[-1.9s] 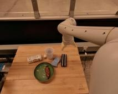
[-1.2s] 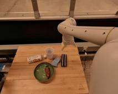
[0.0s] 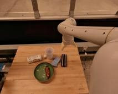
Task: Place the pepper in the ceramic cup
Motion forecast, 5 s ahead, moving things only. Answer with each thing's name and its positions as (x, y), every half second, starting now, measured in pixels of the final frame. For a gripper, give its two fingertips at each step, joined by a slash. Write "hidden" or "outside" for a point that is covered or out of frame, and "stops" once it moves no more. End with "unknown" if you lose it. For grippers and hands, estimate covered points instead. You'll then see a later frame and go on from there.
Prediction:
robot's right gripper: (62, 50)/(74, 47) (61, 51)/(72, 48) (54, 55)/(64, 51) (49, 59)/(60, 55) (44, 62)/(54, 58) (43, 63)/(54, 58) (39, 68)/(50, 63) (37, 72)/(47, 66) (38, 74)/(49, 68) (40, 75)/(50, 69) (42, 75)/(48, 71)

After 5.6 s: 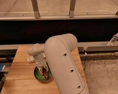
dark red pepper: (45, 73) (45, 68) (46, 61) (46, 52) (47, 47) (47, 47) (48, 47) stops
robot's right gripper: (45, 73)/(45, 72) (45, 69)/(45, 69) (45, 60)/(46, 60) (46, 51)/(47, 51) (46, 46)/(47, 46) (47, 46)/(47, 45) (47, 45)/(48, 45) (49, 45)/(50, 44) (49, 45)/(50, 45) (48, 45)/(49, 45) (46, 46)/(51, 45)

